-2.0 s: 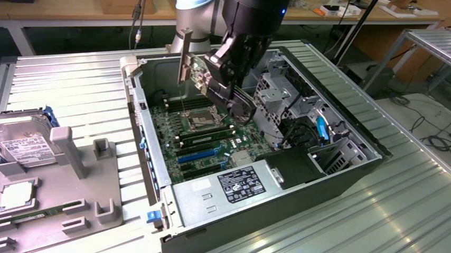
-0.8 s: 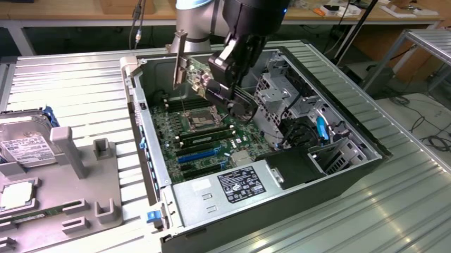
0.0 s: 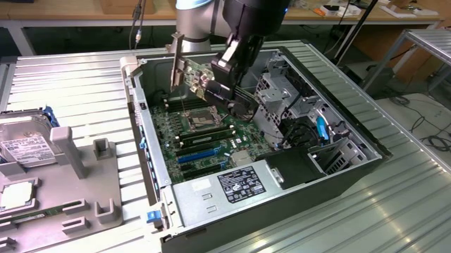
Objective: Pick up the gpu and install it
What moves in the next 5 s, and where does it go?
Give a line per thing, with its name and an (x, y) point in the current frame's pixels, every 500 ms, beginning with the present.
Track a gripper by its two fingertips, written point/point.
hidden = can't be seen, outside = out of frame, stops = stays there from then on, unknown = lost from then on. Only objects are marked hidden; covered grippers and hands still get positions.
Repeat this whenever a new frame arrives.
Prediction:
graphics card: (215, 86) (214, 87) (213, 88) (212, 89) (212, 90) (212, 91) (211, 92) (211, 93) (211, 95) stops

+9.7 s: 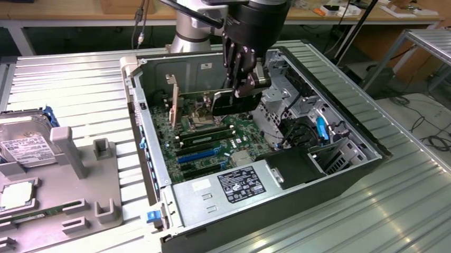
graphics card: (217, 104) (217, 106) (216, 107) (216, 109) (215, 112) (213, 115) (211, 119) (209, 122) (208, 125) (207, 127) (206, 130)
gripper: (231, 94)/(235, 101) (231, 94)/(234, 101) (231, 95)/(234, 102) (231, 98)/(234, 105) (230, 101)/(233, 108) (229, 105)/(232, 112) (226, 109)/(229, 116) (224, 112)/(226, 119) (222, 115)/(225, 121) (222, 117)/(225, 123) (221, 120)/(224, 126)

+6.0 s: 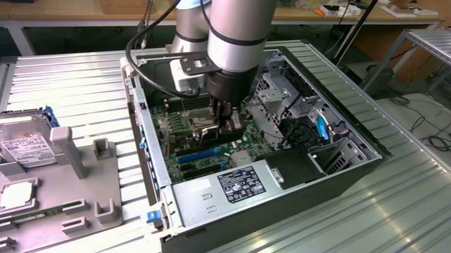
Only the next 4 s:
graphics card: (204, 136) (204, 137) (204, 137) (204, 138) (203, 139) (201, 139) (199, 141) stops
gripper: (218, 128)/(220, 135) (218, 129)/(220, 136) (217, 130)/(220, 136) (217, 132)/(220, 138) (217, 132)/(219, 138) (213, 132)/(216, 138) (212, 133)/(215, 139) stops

